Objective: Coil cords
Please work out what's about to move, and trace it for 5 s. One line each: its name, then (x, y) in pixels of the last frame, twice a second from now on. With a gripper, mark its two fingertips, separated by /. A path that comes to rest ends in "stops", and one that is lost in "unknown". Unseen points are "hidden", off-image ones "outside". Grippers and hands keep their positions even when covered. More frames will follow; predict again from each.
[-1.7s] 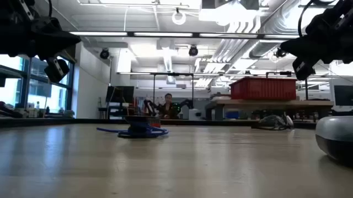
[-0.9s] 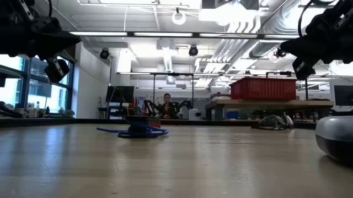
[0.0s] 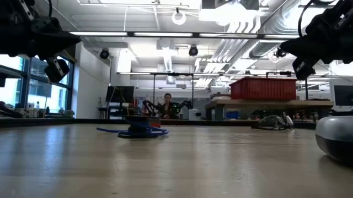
left gripper: (81, 41)/(80, 38) (81, 41)/(80, 38) (81, 41)/(80, 38) (82, 39)/(81, 36) (89, 32)/(87, 29) (95, 25)/(94, 23) outside outside outside (128, 121)/(141, 101) (137, 118)/(150, 111)
right gripper: (280, 48)/(281, 45) (280, 48)/(281, 45) (280, 48)/(281, 45) (280, 48)/(281, 45) (280, 48)/(281, 45) (280, 40)/(281, 37) (282, 19)/(283, 17) (272, 15)/(272, 11) (259, 15)/(257, 9) (247, 15)/(243, 7) (245, 15)/(241, 7)

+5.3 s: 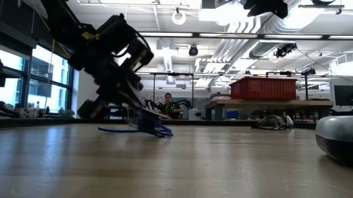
blue cord: (147, 128) (182, 11) (181, 44) hidden (195, 40) (174, 31) (174, 35) (184, 28) (199, 33) (197, 29) (181, 36)
black spool with white flanges: (149, 120) (148, 1) hidden hidden hidden hidden hidden hidden hidden hidden hidden

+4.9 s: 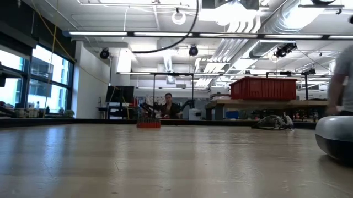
blue cord: (178, 36) (192, 36) (242, 41) (240, 61) (196, 90) (152, 119) (136, 131) (139, 132) (142, 133) stops
black spool with white flanges: hidden hidden hidden hidden hidden (110, 81) (119, 88) (132, 99) (146, 110) (149, 120) (148, 121)
left gripper: outside outside outside outside outside (115, 76)/(121, 72) (122, 80)/(128, 75) (134, 86)/(141, 79) (145, 92)/(153, 83) (153, 66)/(159, 52) (142, 70)/(150, 55)
right gripper: outside outside outside outside outside (298, 53)/(295, 52) (299, 54)/(296, 54) (301, 57)/(298, 57) (303, 60)/(299, 59) (304, 61)/(300, 61) (292, 62)/(287, 60)

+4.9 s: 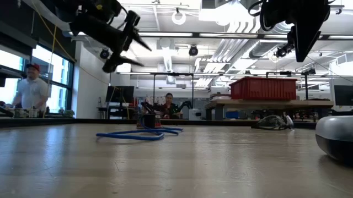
blue cord: (143, 134) (143, 134) (143, 134) (143, 134) (143, 134) (145, 127) (141, 97) (134, 69) (142, 80) (148, 88) (149, 86)
black spool with white flanges: (148, 121) (148, 121) (149, 121) (149, 121) (149, 121) (158, 88) (166, 45) hidden hidden hidden hidden
left gripper: (145, 66)/(152, 51) (131, 88)/(143, 74) (135, 98)/(145, 87) (138, 108)/(148, 100) (141, 118)/(151, 113) (152, 81)/(155, 78) (157, 39)/(158, 36) outside outside outside outside
right gripper: (302, 62)/(297, 62) (252, 63)/(244, 54) (248, 67)/(240, 59) (244, 71)/(237, 63) (240, 75)/(234, 67) (231, 62)/(225, 52) (217, 42)/(213, 30) outside outside outside outside

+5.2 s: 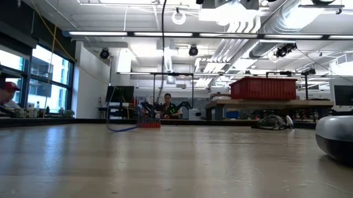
blue cord: (150, 85) (149, 85) (149, 85) (174, 85) (206, 86) (203, 82) (194, 78) (196, 72) (185, 73) (186, 72) (179, 57)

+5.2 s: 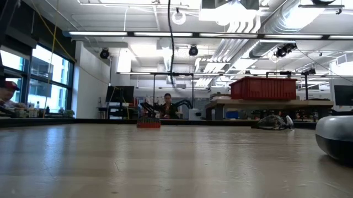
blue cord: (173, 48) (174, 69) (164, 63) (157, 58) (162, 56) (153, 61) (163, 59) (162, 54) (162, 48) (178, 47) (194, 45)

